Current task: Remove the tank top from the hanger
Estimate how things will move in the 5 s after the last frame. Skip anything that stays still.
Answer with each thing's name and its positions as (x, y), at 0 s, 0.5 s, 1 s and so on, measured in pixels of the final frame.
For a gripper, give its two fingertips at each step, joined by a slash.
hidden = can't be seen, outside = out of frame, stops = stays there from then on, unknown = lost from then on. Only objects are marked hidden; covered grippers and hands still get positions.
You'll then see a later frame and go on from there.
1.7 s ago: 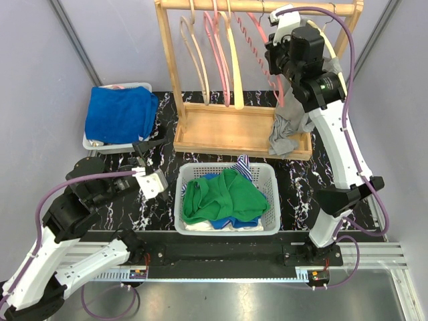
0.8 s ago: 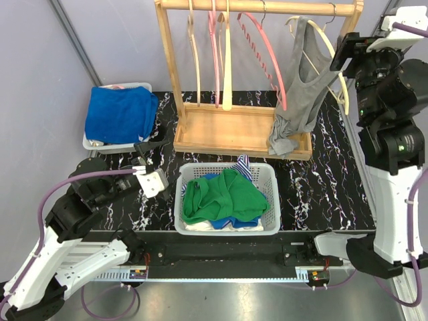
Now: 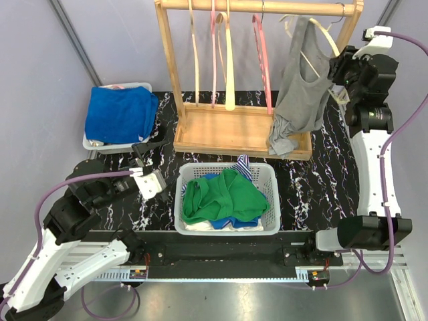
grey tank top: (300, 92) (299, 94) (298, 95) (299, 95) (305, 93) (297, 97) (279, 107) (262, 130) (247, 156) (232, 183) (231, 188)
cream hanger with metal hook: (318, 55) (321, 59) (323, 61) (326, 65) (339, 72) (339, 65) (323, 64) (296, 90) (267, 127) (238, 163) (232, 173)
robot's left gripper: (167, 142)/(181, 173) (168, 143)/(181, 173) (166, 142)/(180, 173) (165, 142)/(179, 173) (162, 143)/(177, 173) (160, 142)/(176, 173) (159, 143)/(175, 174) (154, 137)/(172, 170) (169, 128)/(182, 165) (192, 144)/(197, 180) (191, 151)/(196, 185)
robot's right gripper: (334, 60)/(344, 61) (329, 64)/(331, 64) (324, 53)/(326, 53) (326, 75)/(329, 75) (353, 84)/(356, 82) (353, 92)/(356, 89) (353, 98)/(355, 93) (290, 120)/(291, 118) (263, 171)/(263, 169) (255, 170)/(255, 169) (244, 178)/(244, 176)

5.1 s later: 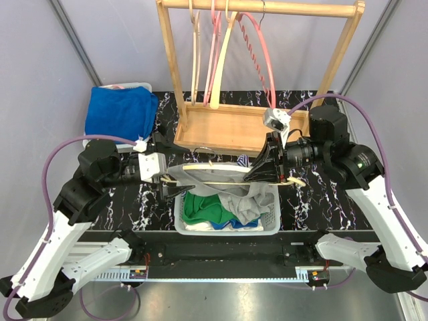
cream hanger with metal hook: (231, 174) (231, 175) (227, 179) (221, 174) (219, 169) (218, 168) (218, 167) (218, 167) (216, 171) (215, 174) (216, 170)
robot's left gripper: (191, 151)/(196, 185) (193, 166)/(194, 175) (191, 172)/(191, 175) (183, 168)/(184, 171) (181, 165)/(182, 168) (180, 165)/(181, 167) (180, 166)/(181, 168) (180, 165)/(181, 167) (177, 167)/(178, 170) (173, 172)/(174, 174) (174, 173)/(175, 176)
robot's right gripper: (244, 177)/(244, 175) (247, 175)/(247, 173) (245, 170)/(246, 158) (259, 164)/(265, 153) (253, 168)/(259, 159) (253, 183)/(258, 174) (245, 181)/(249, 174) (239, 173)/(239, 173) (268, 164)/(268, 164) (287, 157)/(287, 157) (291, 162)/(291, 162)

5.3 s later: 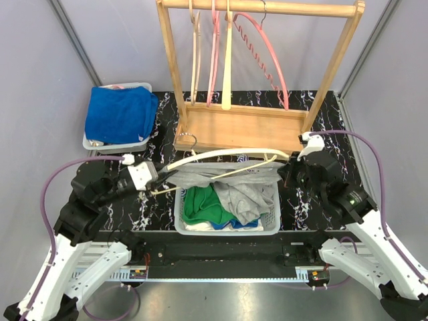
cream hanger with metal hook: (217, 165) (216, 165) (219, 177) (228, 179) (231, 180) (233, 182) (240, 182) (242, 182) stops
robot's left gripper: (177, 166)/(178, 169) (177, 161)/(178, 164) (184, 169)/(184, 172) (194, 168)/(194, 171) (195, 167)/(195, 170) (195, 166)/(195, 168) (190, 156)/(193, 175) (192, 161)/(194, 169) (191, 159)/(193, 168) (192, 163)/(192, 163) (190, 161)/(192, 167)
robot's right gripper: (280, 170)/(280, 170) (275, 176)/(287, 169) (280, 183)/(290, 168) (255, 177)/(261, 163) (255, 180)/(257, 170) (255, 179)/(255, 179) (267, 181)/(267, 181) stops

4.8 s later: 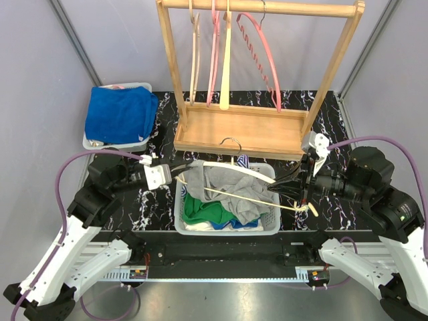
cream hanger with metal hook: (243, 183) (245, 185) (260, 184) (306, 160) (353, 136) (323, 115) (304, 80) (301, 63) (299, 55) (296, 57) (300, 57)
robot's left gripper: (192, 164)/(192, 165) (190, 164)/(190, 164) (182, 160)/(182, 160) (192, 182)/(192, 182) (195, 209)/(195, 209) (195, 170)/(202, 196) (180, 148)/(192, 179) (148, 120)/(170, 151) (151, 118)/(175, 144) (140, 113)/(168, 130) (135, 114)/(163, 125)
robot's right gripper: (269, 182)/(269, 182) (270, 183)/(270, 183) (284, 187)/(284, 187) (333, 180)/(333, 180) (380, 163)/(380, 163) (338, 124)/(338, 124) (313, 85)/(313, 85) (313, 59)/(313, 59) (311, 50)/(311, 50) (301, 58)/(301, 58) (288, 81)/(316, 81)

